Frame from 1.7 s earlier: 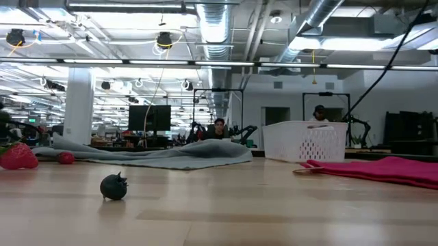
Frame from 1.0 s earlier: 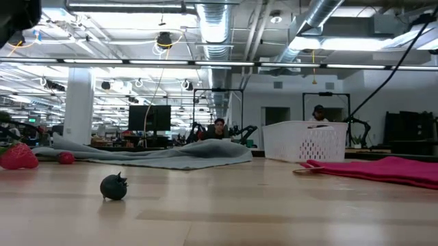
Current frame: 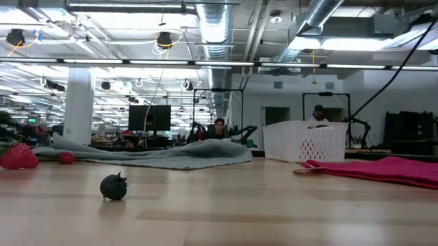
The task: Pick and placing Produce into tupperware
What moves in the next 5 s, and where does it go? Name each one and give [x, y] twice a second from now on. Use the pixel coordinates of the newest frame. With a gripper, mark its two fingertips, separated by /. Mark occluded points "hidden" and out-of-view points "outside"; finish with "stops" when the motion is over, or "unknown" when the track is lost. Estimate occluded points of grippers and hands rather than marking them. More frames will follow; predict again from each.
yellow baby corn: hidden hidden [307, 51] [305, 82] [300, 113] hidden hidden hidden hidden hidden hidden
robot's left gripper: outside outside outside outside outside outside outside [167, 23]/[166, 18] [146, 35]/[136, 8] [133, 95]/[114, 71] [135, 157]/[110, 155]
robot's right gripper: outside outside [307, 17]/[308, 17] [316, 87]/[317, 87] [303, 117]/[304, 118] [296, 110]/[302, 114] [287, 32]/[288, 46] outside outside outside outside

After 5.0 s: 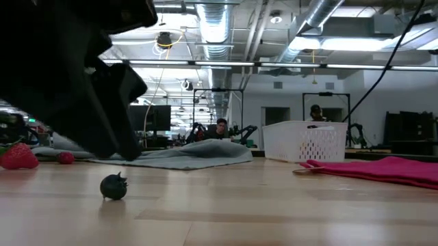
dark blueberry: [114, 187] [114, 187] [114, 187] [114, 187] [114, 187] [113, 188] [108, 190] [98, 193] stops
robot's left gripper: [135, 157]/[110, 155] [129, 177]/[102, 182] [131, 175]/[106, 179] [129, 177]/[104, 181] [126, 186]/[96, 189] [126, 198]/[108, 204] [142, 167]/[129, 169] [159, 88]/[156, 86] [124, 107]/[105, 96] [118, 163]/[86, 158] [120, 214]/[90, 226]

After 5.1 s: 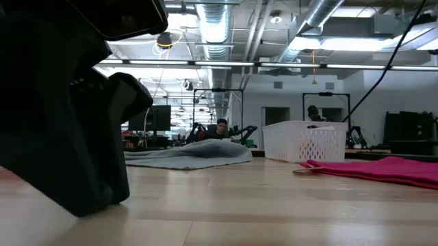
dark blueberry: [99, 195] [112, 157] hidden hidden hidden hidden [282, 97] hidden hidden hidden hidden
robot's left gripper: [115, 215]/[89, 226] [126, 171]/[113, 175] [179, 78]/[176, 77] [236, 10]/[235, 5] [254, 27]/[255, 24] [272, 44]/[272, 42] [284, 98]/[286, 97] [285, 107]/[291, 100] [279, 102]/[284, 93] [264, 14]/outside outside
robot's right gripper: outside outside outside outside outside outside outside outside outside outside [288, 16]/[281, 30]

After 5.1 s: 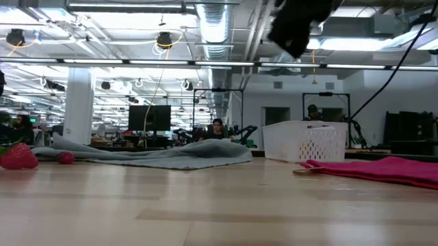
robot's left gripper: outside outside outside outside outside outside outside outside outside [100, 9]/outside [106, 5]/outside
robot's right gripper: [275, 29]/[271, 41] [240, 85]/[238, 93] [171, 44]/[168, 61] [147, 104]/[142, 109] [91, 108]/[97, 109] [82, 94]/[91, 96] [218, 90]/[195, 101] outside outside outside outside/[365, 20]

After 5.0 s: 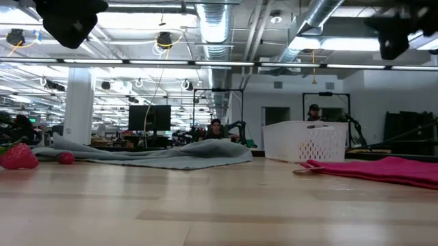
yellow baby corn: hidden hidden hidden hidden hidden hidden hidden [71, 139] [157, 119] [258, 63] hidden
robot's left gripper: [106, 5]/outside [108, 7]/outside [108, 7]/outside [82, 62]/[65, 21] [21, 66]/outside outside outside [35, 161]/[33, 161] [168, 125]/[168, 124] [271, 66]/[273, 63] [293, 6]/[293, 0]
robot's right gripper: outside/[365, 20] [387, 51]/[362, 67] [411, 43]/[376, 63] stops

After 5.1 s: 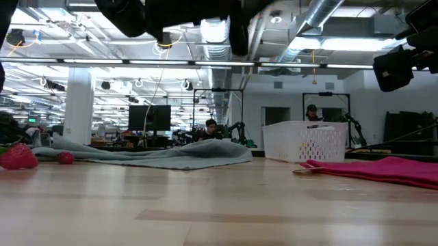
yellow baby corn: hidden [282, 17] [276, 53] [267, 71] hidden hidden hidden hidden hidden hidden hidden
robot's left gripper: outside [291, 10]/[292, 4] [278, 50]/[280, 48] [271, 60]/[273, 58] [290, 93]/[292, 90] [287, 105]/[296, 97] [282, 52]/[288, 45] outside outside outside outside

